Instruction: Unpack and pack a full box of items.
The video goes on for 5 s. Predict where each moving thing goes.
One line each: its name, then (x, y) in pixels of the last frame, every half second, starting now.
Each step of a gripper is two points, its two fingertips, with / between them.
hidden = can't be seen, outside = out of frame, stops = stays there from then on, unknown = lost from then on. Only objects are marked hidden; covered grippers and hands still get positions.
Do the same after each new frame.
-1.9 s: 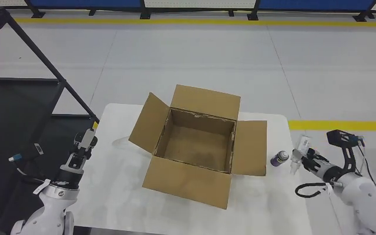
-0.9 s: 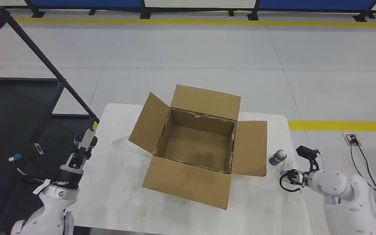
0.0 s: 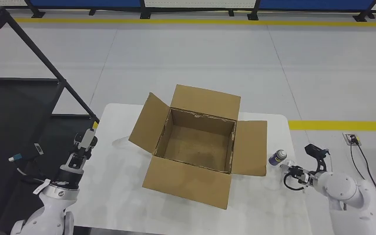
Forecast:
clear tape strip: (135, 139) (135, 139) (135, 139) (135, 139) (135, 140) (133, 143) (131, 146) stops
robot's left gripper: (88, 134)/(92, 131) (90, 146)/(100, 145) (120, 174)/(137, 176) (137, 183)/(147, 182) (148, 179)/(150, 176) (149, 184)/(149, 184) (149, 192)/(149, 192) (138, 197)/(142, 197) (105, 198)/(108, 204) (84, 198)/(82, 210) (84, 198)/(82, 210)
robot's right gripper: (280, 165)/(303, 177) (298, 137)/(317, 155) (292, 130)/(309, 141) (289, 131)/(305, 141) (290, 134)/(307, 144) (292, 133)/(306, 144) (290, 129)/(303, 140) (290, 127)/(305, 139) (283, 132)/(301, 139) (293, 164)/(323, 164) (284, 166)/(316, 164)

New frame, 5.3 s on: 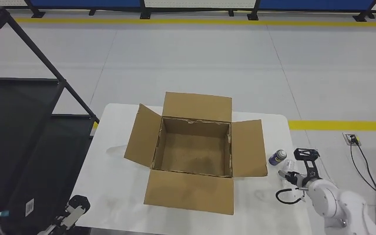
white plastic bottle: (288, 173) (288, 173) (288, 173) (291, 170) (266, 159) (221, 143) (193, 146) (192, 150) stops
robot's right gripper: (278, 172)/(313, 175) (276, 172)/(300, 175) (278, 172)/(296, 175) (282, 173)/(294, 175) (305, 147)/(313, 150) (224, 132)/(232, 130) (182, 148)/(188, 144) (188, 152)/(196, 147) (177, 154)/(201, 136) (171, 145)/(196, 126) (193, 144)/(226, 125)

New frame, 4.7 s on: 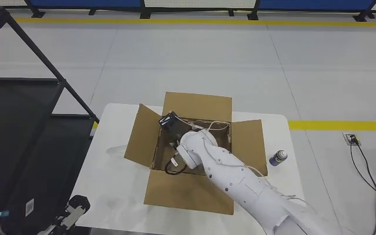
dark blue spray can: (278, 158) (278, 158) (278, 158) (278, 158) (279, 157) (295, 130) (237, 125) (212, 143) (213, 146) stops
robot's left gripper: (84, 198)/(82, 209) (84, 198)/(82, 209) (84, 198)/(82, 209) (84, 198)/(82, 210) (84, 198)/(82, 209) (84, 198)/(82, 209) (84, 198)/(82, 209) (84, 198)/(82, 209) (84, 198)/(82, 210) (84, 198)/(82, 209) (83, 177)/(79, 181)
robot's right gripper: (169, 146)/(196, 126) (230, 130)/(269, 121) (275, 139)/(310, 143) (268, 152)/(299, 156) (271, 152)/(288, 154) (297, 125)/(307, 127) (229, 121)/(239, 117) (203, 142)/(211, 137) (202, 146)/(212, 140) (195, 148)/(222, 133) (206, 149)/(241, 134)

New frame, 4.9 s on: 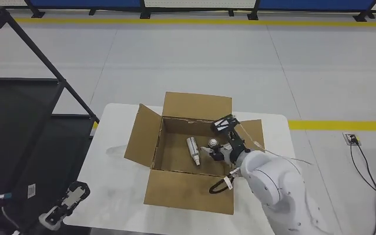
robot's left gripper: (85, 185)/(82, 190) (90, 165)/(89, 166) (108, 158)/(113, 154) (136, 153)/(145, 152) (152, 155)/(163, 155) (162, 156)/(174, 152) (163, 156)/(176, 150) (157, 153)/(168, 151) (125, 188)/(129, 187) (144, 204)/(151, 207) (152, 201)/(158, 205)
robot's right gripper: (199, 150)/(232, 133) (222, 148)/(256, 138) (248, 137)/(268, 136) (260, 132)/(269, 142) (240, 139)/(247, 141) (213, 132)/(222, 137) (203, 138)/(221, 137) (202, 137)/(221, 135) (212, 123)/(230, 124) (218, 104)/(236, 113) (218, 101)/(230, 112)

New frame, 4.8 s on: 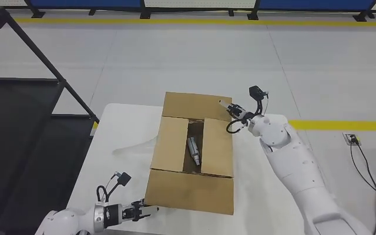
robot's left gripper: (151, 205)/(157, 209) (153, 194)/(156, 198) (152, 170)/(152, 170) (160, 157)/(168, 153) (166, 150)/(178, 146) (165, 143)/(174, 138) (112, 152)/(106, 141) (120, 160)/(113, 144) (137, 156)/(135, 138) (136, 144)/(130, 125) (135, 143)/(129, 126)
robot's right gripper: (219, 101)/(236, 111) (224, 97)/(231, 108) (231, 96)/(234, 101) (230, 111)/(232, 117) (217, 120)/(221, 135) (213, 128)/(216, 144) (212, 130)/(218, 141) (210, 132)/(217, 142) (208, 131)/(216, 141) stops

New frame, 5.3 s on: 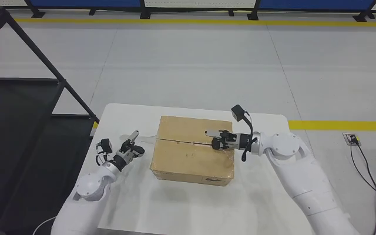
clear tape strip: (137, 139) (137, 137) (136, 127) (131, 125) (127, 132) (127, 138) (132, 141) (137, 142) (137, 134) (130, 128) (125, 127)
robot's left gripper: (141, 149)/(137, 131) (144, 140)/(138, 120) (143, 129)/(132, 113) (137, 127)/(127, 114) (131, 131)/(121, 119) (134, 141)/(127, 129) (138, 157)/(134, 142) (143, 150)/(139, 131) (145, 135)/(134, 116) (136, 125)/(123, 113) (130, 124)/(123, 119)

